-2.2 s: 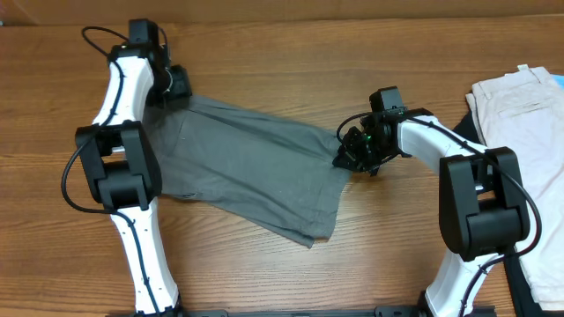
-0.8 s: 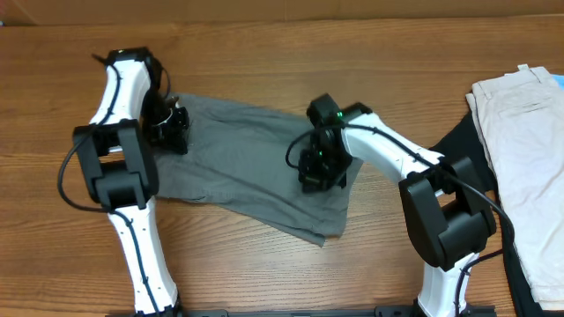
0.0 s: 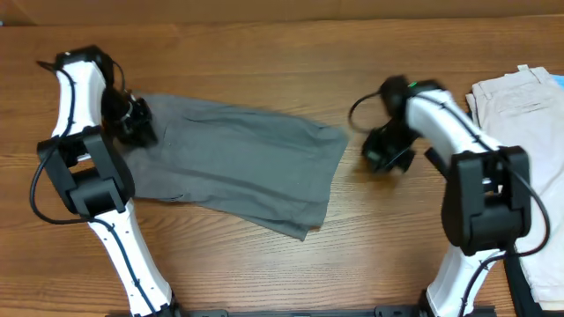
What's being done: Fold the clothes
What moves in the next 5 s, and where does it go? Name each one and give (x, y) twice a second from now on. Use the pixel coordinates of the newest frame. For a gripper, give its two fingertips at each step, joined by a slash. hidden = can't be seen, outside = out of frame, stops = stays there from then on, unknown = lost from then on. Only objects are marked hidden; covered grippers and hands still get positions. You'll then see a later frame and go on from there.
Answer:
grey shorts: (231, 160) (229, 159) (229, 159) (238, 160) (247, 160) (209, 148) (220, 139) (249, 148) (273, 156) stops
robot's left gripper: (147, 143)/(158, 136) (107, 128)/(143, 110) (105, 139)/(134, 122) (129, 147)/(148, 133) (165, 138)/(166, 138) (118, 126)/(119, 126) (154, 87)/(155, 87) (240, 98)/(240, 98) (265, 127)/(266, 127) (278, 133)/(294, 134) (282, 123)/(306, 124)
robot's right gripper: (373, 171)/(373, 171) (376, 130)/(408, 147) (376, 130)/(408, 147) (376, 130)/(408, 147) (373, 126)/(410, 145) (372, 118)/(409, 138) (370, 104)/(406, 123) stops

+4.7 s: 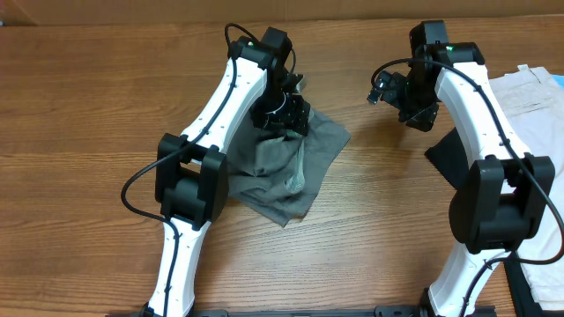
grey shorts: (278, 157) (277, 156) (277, 156) (277, 156) (277, 156) (277, 156) (279, 160) (282, 168) stops
robot's left gripper: (280, 129)/(306, 131) (262, 108)/(287, 108) (271, 131)/(290, 131) (314, 149)/(332, 152) (323, 154)/(338, 156) (260, 127)/(287, 131) (296, 188)/(313, 190) (313, 178)/(330, 181) (300, 105)/(319, 108) (323, 143)/(344, 146) (309, 116)/(341, 119)

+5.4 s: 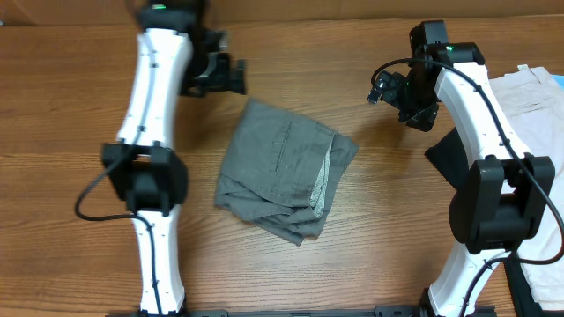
grey shorts: (284, 171) (284, 171) (286, 173) (282, 138) (164, 109) (104, 88) (109, 79) (109, 70) (109, 64) stops
robot's left gripper: (204, 97)/(242, 93) (217, 143)/(245, 135) (250, 148)/(268, 141) (246, 110)/(247, 109) (105, 106)/(109, 95) (75, 139)/(71, 104) (134, 106)/(134, 71) (121, 104)/(124, 72) (95, 101)/(102, 69) (111, 94)/(121, 61) (104, 109)/(117, 75)

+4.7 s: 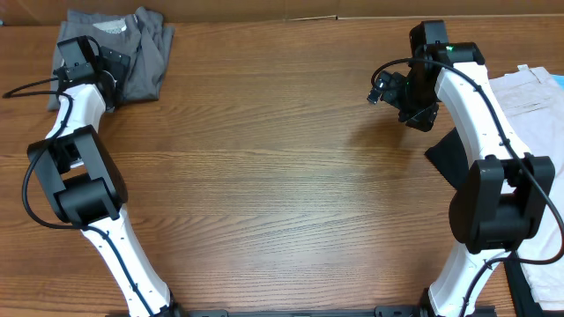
robot's left gripper: (110, 96)/(121, 62) (96, 108)/(111, 73) (64, 103)/(84, 59) (70, 114)/(91, 70) (70, 114)/(91, 70) (71, 114)/(92, 70) stops
robot's right gripper: (370, 104)/(406, 123) (370, 103)/(406, 123) (367, 113)/(402, 135) (390, 149)/(443, 168) (386, 150)/(438, 168) (412, 132)/(455, 153) (424, 174)/(457, 185) (415, 173)/(450, 179) (410, 176)/(447, 181) stops

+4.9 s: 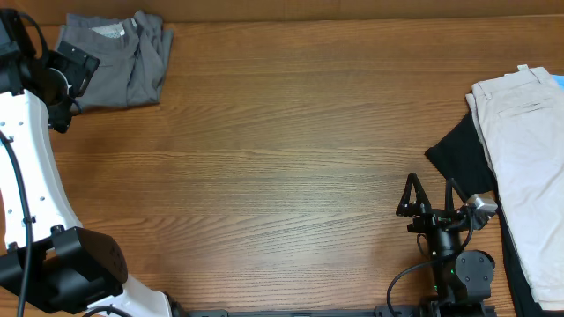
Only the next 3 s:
robot's left gripper: (72, 113)/(93, 69) (90, 173)/(124, 131) (114, 188)/(153, 166) (124, 196)/(168, 183) (141, 189)/(188, 185) stops

